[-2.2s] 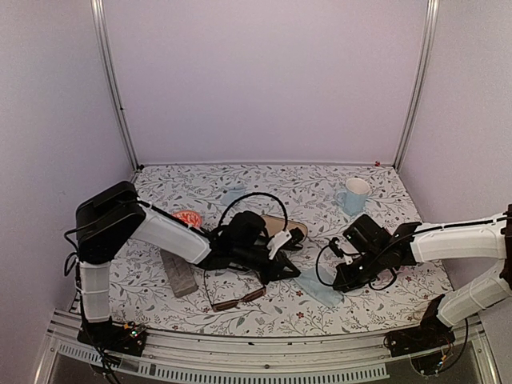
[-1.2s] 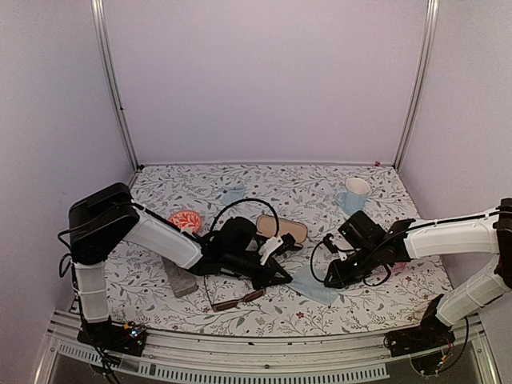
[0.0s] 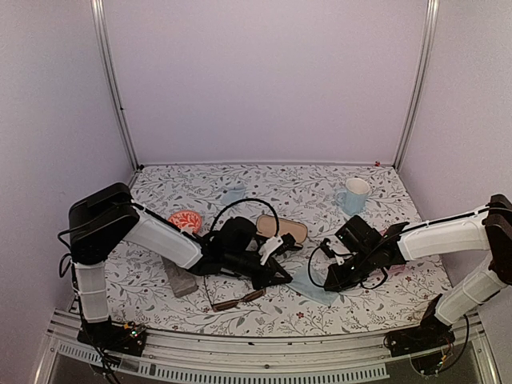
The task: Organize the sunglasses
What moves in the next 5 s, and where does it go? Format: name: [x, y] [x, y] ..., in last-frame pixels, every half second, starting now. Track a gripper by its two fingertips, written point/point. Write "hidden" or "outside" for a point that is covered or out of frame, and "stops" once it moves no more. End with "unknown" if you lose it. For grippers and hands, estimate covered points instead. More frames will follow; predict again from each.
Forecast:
light blue cleaning cloth: [314, 285] [314, 285] [314, 285] [314, 285] [314, 285] [314, 285] [312, 285] [310, 285] [310, 285] [310, 285] [309, 274]
robot's left gripper: [290, 280]/[290, 280] [290, 280]/[290, 280] [291, 279]/[291, 279] [291, 279]/[291, 279] [290, 280]/[290, 280] [288, 286]/[289, 290] [305, 262]/[307, 272] [302, 259]/[306, 267] [300, 260]/[304, 269] [302, 266]/[303, 269] [298, 267]/[298, 267]
robot's right gripper: [325, 288]/[327, 287] [326, 284]/[328, 284] [328, 283]/[333, 282] [329, 291]/[338, 288] [335, 289]/[339, 287] [336, 286]/[336, 286] [334, 279]/[334, 279] [336, 277]/[336, 277] stops

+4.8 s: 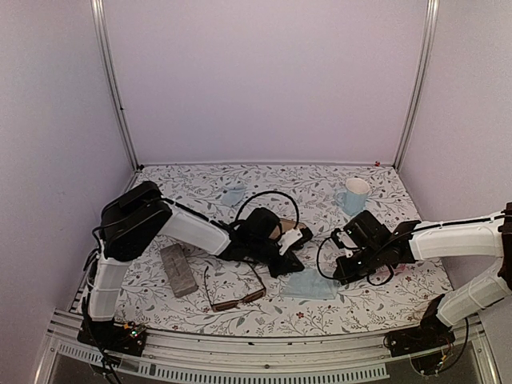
light blue cleaning cloth: [310, 285] [308, 253] [308, 265] [307, 265] [305, 283] [305, 289] [306, 276] [305, 278] [304, 282] stops
robot's left gripper: [302, 268]/[302, 268] [298, 241]/[298, 241] [294, 256]/[294, 256] [295, 255]/[295, 255] [298, 269]/[298, 269] [288, 268]/[288, 268] [290, 253]/[290, 253] [289, 259]/[289, 259] [287, 269]/[287, 269] [288, 276]/[288, 276] [287, 275]/[288, 278]
robot's right gripper: [335, 276]/[335, 276] [328, 250]/[329, 250] [328, 252]/[328, 252] [329, 254]/[330, 254] [332, 274]/[332, 274] [334, 271]/[334, 271] [332, 258]/[332, 258] [329, 261]/[329, 261] [327, 276]/[328, 276] [327, 278]/[327, 278] [325, 286]/[326, 285]

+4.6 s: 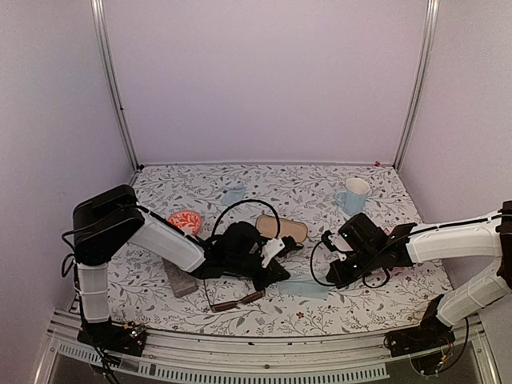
light blue cleaning cloth: [304, 286] [304, 286] [304, 286] [304, 286] [304, 286] [304, 286] [304, 286] [304, 285] [302, 280] [291, 256] [280, 239]
robot's left gripper: [288, 277]/[288, 277] [286, 276]/[288, 279] [287, 271]/[290, 278] [287, 259]/[294, 268] [283, 265]/[289, 274] [283, 268]/[288, 274] [285, 271]/[288, 274] [287, 274]/[287, 274] [284, 268]/[284, 268] [269, 243]/[269, 243] [263, 214]/[263, 214]
robot's right gripper: [328, 279]/[328, 279] [324, 288]/[326, 286] [321, 290]/[328, 286] [329, 274]/[338, 273] [325, 273]/[334, 272] [324, 275]/[330, 275] [324, 276]/[329, 276] [325, 277]/[327, 277] [324, 270]/[324, 270] [308, 242]/[308, 242] [297, 230]/[297, 230]

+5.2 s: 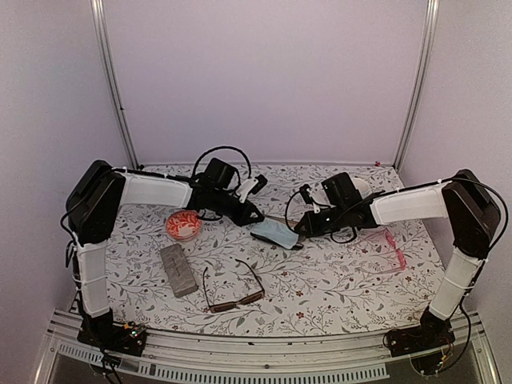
robot's left gripper: [262, 219]/[262, 219] [262, 222]/[262, 222] [262, 222]/[262, 222] [261, 203]/[261, 203] [260, 227]/[260, 227] [265, 229]/[265, 229] [264, 224]/[264, 224] [263, 227]/[263, 227] stops
robot's right gripper: [296, 229]/[296, 229] [295, 229]/[295, 229] [296, 230]/[296, 230] [292, 214]/[292, 214] [296, 237]/[296, 237] [298, 236]/[298, 236] [299, 233]/[299, 233] [299, 231]/[299, 231] [298, 233]/[299, 233] stops

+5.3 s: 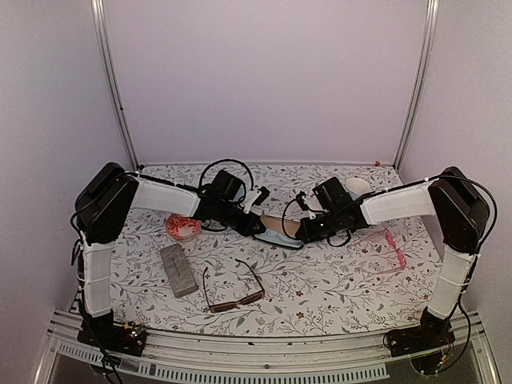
robot's left gripper: [263, 230]/[263, 230] [264, 231]/[264, 231] [264, 230]/[264, 230] [264, 230]/[264, 230] [264, 232]/[264, 232] [261, 230]/[265, 233] [257, 218]/[264, 222] [240, 212]/[252, 218] [233, 215]/[249, 222] [238, 213]/[253, 221] [240, 216]/[254, 223]
robot's right gripper: [297, 236]/[297, 236] [298, 237]/[298, 237] [298, 237]/[298, 237] [298, 238]/[298, 238] [296, 238]/[297, 238] [294, 239]/[300, 238] [298, 226]/[305, 224] [345, 217]/[360, 216] [377, 221]/[399, 223] [380, 246]/[400, 247] [384, 251]/[392, 251]

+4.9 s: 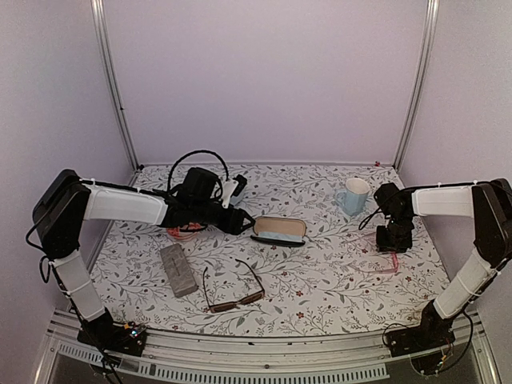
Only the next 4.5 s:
pink sunglasses: [384, 253] [372, 253] [328, 240] [313, 240] [299, 241] [296, 241] [295, 240] [293, 243] [290, 247] [289, 251]
robot's left gripper: [239, 216]/[254, 223] [240, 216]/[254, 223] [239, 212]/[253, 219] [254, 210]/[265, 219] [267, 218]/[277, 229] [276, 219]/[286, 231] [279, 217]/[288, 230] [266, 229]/[276, 244] [267, 221]/[276, 236] [277, 223]/[278, 236]
robot's right gripper: [384, 251]/[394, 251] [379, 251]/[382, 251] [333, 239]/[336, 238] [300, 236]/[302, 235] [296, 239]/[298, 238] [293, 240]/[295, 239] [292, 240]/[294, 239] [289, 243]/[291, 242] [285, 244]/[287, 243] [283, 249]/[284, 248]

